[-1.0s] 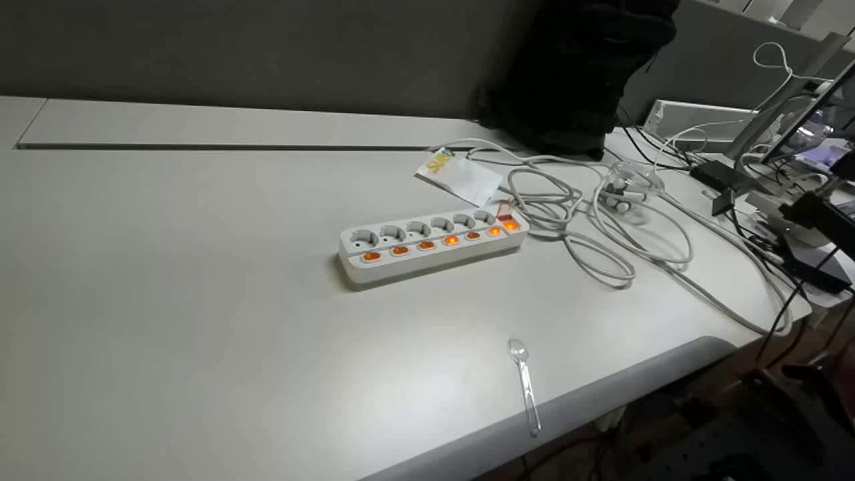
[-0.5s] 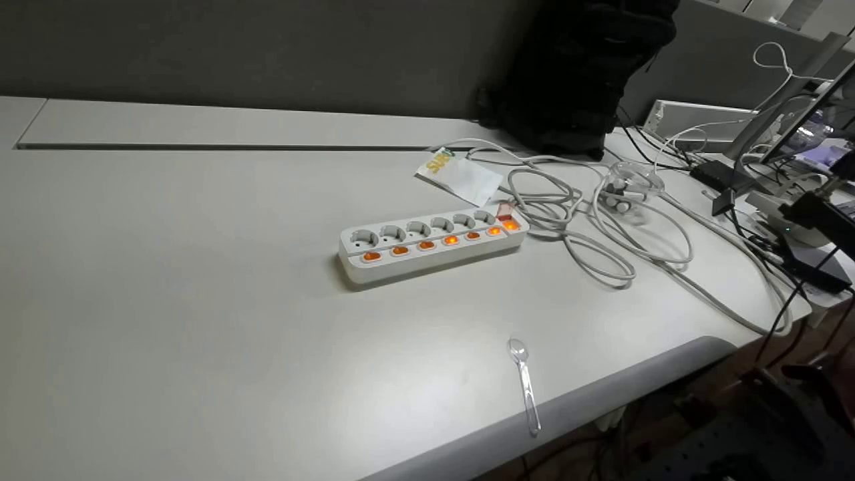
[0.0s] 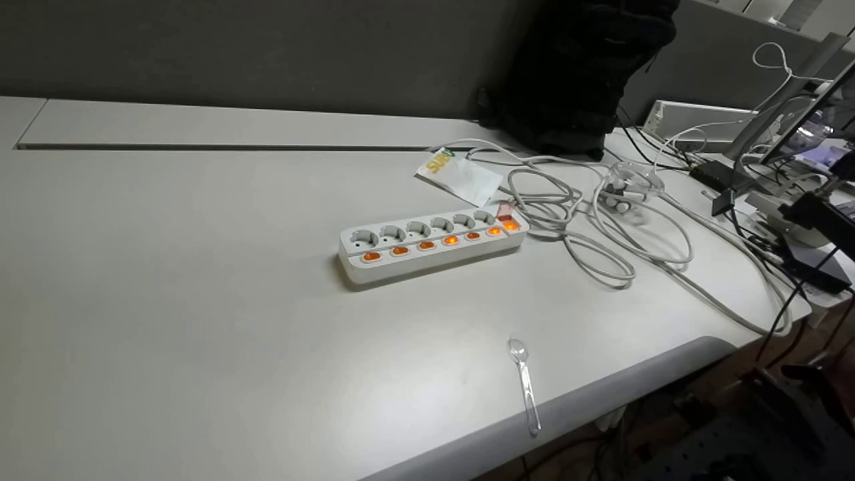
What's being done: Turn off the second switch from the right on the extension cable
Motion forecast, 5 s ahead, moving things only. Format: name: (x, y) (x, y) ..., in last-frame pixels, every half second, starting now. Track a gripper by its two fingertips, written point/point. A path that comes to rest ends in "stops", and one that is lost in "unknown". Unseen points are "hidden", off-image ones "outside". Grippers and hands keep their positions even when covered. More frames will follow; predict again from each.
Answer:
black robot gripper: outside outside (623, 69)/(631, 73) (590, 111)/(598, 115) (557, 152)/(565, 157) (529, 187)/(537, 191) (522, 196)/(529, 199) (515, 205)/(522, 208) (509, 216)/(516, 219) (503, 227)/(510, 230) (500, 237)/(506, 238)

